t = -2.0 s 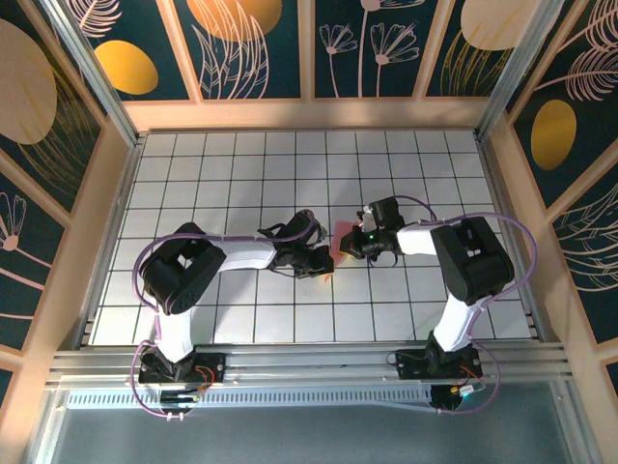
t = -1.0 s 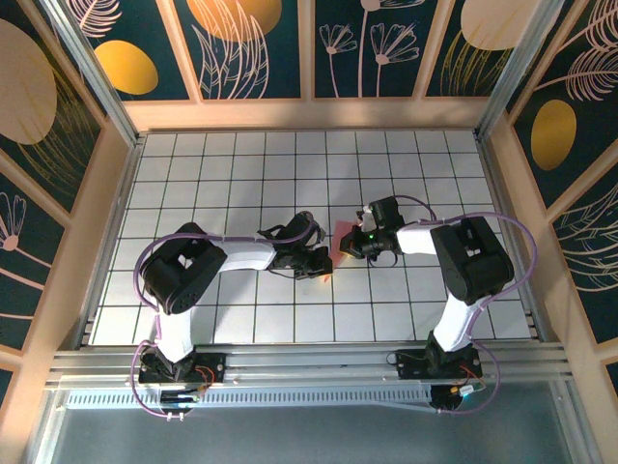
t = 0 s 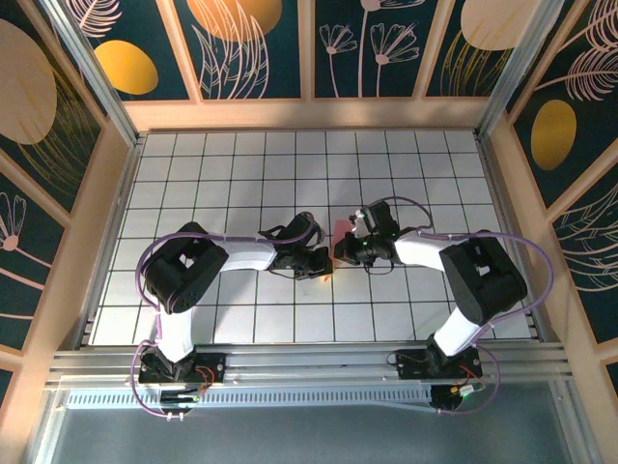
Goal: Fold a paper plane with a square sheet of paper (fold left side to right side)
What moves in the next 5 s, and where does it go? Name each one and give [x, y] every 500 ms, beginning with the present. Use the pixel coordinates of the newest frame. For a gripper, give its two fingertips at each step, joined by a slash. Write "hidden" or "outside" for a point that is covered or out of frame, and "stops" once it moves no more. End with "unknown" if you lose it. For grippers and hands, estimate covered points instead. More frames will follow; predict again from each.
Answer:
robot's right gripper: [334, 256]/[334, 256] [332, 258]/[332, 258] [336, 253]/[336, 253] [348, 230]/[348, 230] [345, 231]/[345, 231] stops

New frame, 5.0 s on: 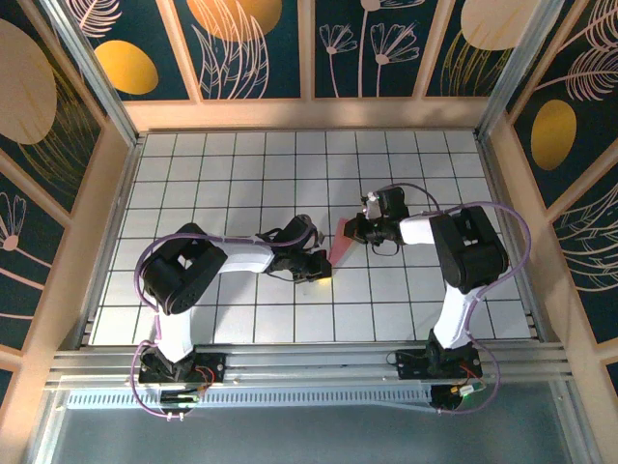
robot's left gripper: [330, 276]/[330, 276] [329, 274]/[329, 274] [339, 260]/[339, 260] [339, 263]/[339, 263] [334, 268]/[334, 268] [331, 264]/[331, 264] [343, 265]/[343, 265] [337, 269]/[337, 269] [336, 270]/[336, 270] [336, 270]/[336, 270] [334, 275]/[334, 275]

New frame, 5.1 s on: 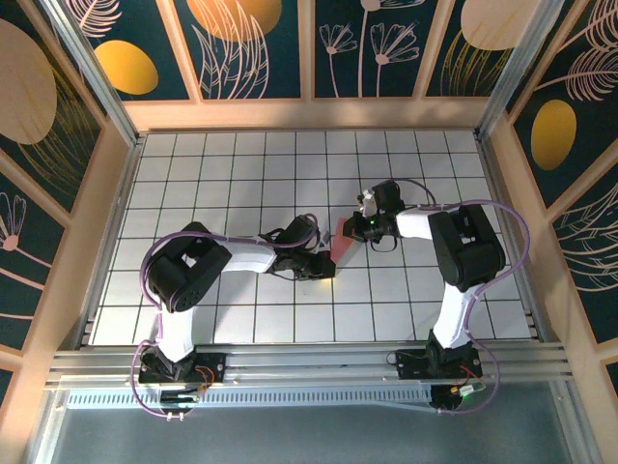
pink paper plane: [342, 242] [342, 242] [342, 241] [342, 241] [341, 242] [341, 242] [341, 242] [337, 235] [317, 214] [294, 236] [307, 248]
robot's left gripper: [334, 276]/[334, 276] [334, 280]/[334, 280] [336, 257]/[336, 257] [334, 264]/[334, 264] [329, 255]/[335, 254] [285, 221]/[300, 217] [261, 223]/[279, 218] [244, 220]/[269, 212] [230, 211]/[250, 197] [236, 221]/[251, 208] [247, 234]/[258, 224]
robot's right gripper: [343, 235]/[343, 235] [343, 235]/[343, 235] [343, 235]/[343, 235] [343, 234]/[344, 234] [353, 216]/[365, 220] [337, 216]/[358, 222] [335, 234]/[349, 236] [342, 236]/[343, 236] [330, 203]/[330, 203] [299, 232]/[299, 232] [319, 243]/[319, 243]

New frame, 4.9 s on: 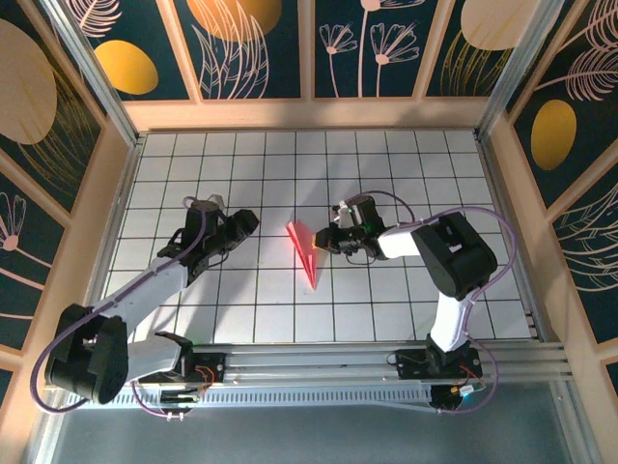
pink paper plane: [305, 248] [313, 248] [316, 247] stops
robot's left gripper: [243, 229]/[255, 219] [260, 243]/[271, 234] [277, 241]/[288, 233] [285, 244]/[295, 237] [296, 244]/[305, 237] [302, 240]/[303, 238] [306, 237]/[306, 237] stops
robot's right gripper: [313, 243]/[314, 243] [323, 240]/[327, 242] [326, 234]/[337, 237] [312, 251]/[328, 251] [308, 252]/[324, 253] [308, 256]/[324, 256] [307, 256]/[323, 256] [308, 255]/[323, 255] [311, 254]/[324, 254] [317, 255]/[325, 255] [315, 259]/[322, 259]

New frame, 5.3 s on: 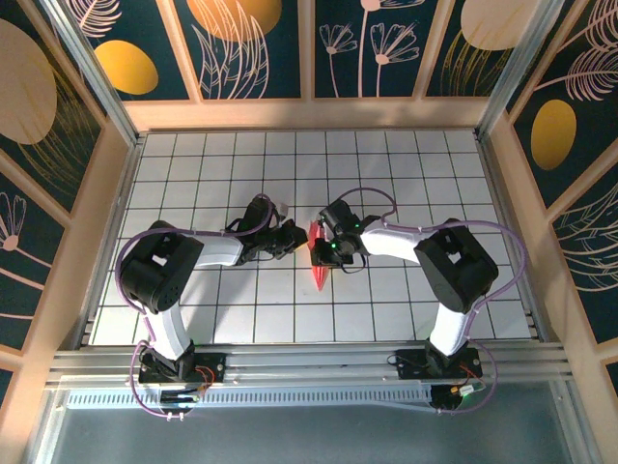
pink paper plane: [319, 251] [319, 233] [326, 186] [325, 184] [325, 187] stops
robot's left gripper: [308, 240]/[308, 240] [289, 225]/[300, 218] [245, 230]/[263, 221] [230, 238]/[252, 228] [231, 240]/[253, 230] [232, 241]/[254, 231] [231, 240]/[254, 230] [232, 240]/[255, 230] [234, 242]/[257, 232] [235, 241]/[258, 230] [218, 231]/[245, 215]
robot's right gripper: [315, 263]/[320, 263] [317, 247]/[317, 247] [324, 193]/[324, 193] [326, 195]/[327, 195] [324, 199]/[329, 199] [322, 199]/[332, 200] [324, 200]/[335, 201] [324, 199]/[335, 200] [324, 197]/[336, 197] [322, 196]/[337, 197] [326, 179]/[350, 178]

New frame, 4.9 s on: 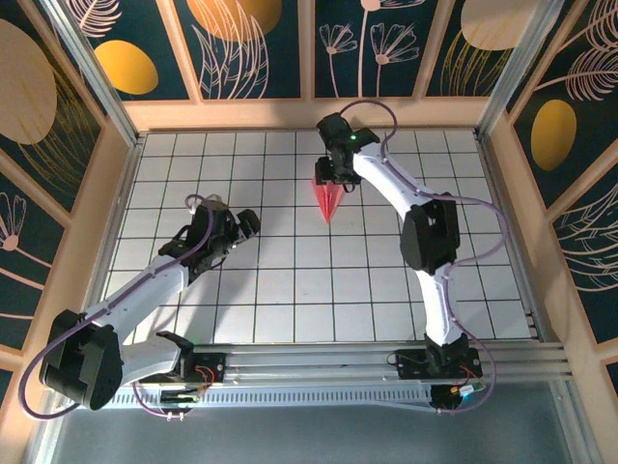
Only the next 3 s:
robot's left gripper: [226, 234]/[252, 220] [197, 218]/[225, 200] [174, 209]/[206, 191] [162, 218]/[197, 204] [159, 223]/[194, 212] [162, 216]/[197, 209] [159, 215]/[194, 207]
robot's right gripper: [324, 181]/[345, 180] [353, 186]/[388, 186] [420, 203]/[455, 212] [420, 218]/[452, 226] [416, 212]/[447, 216] stops

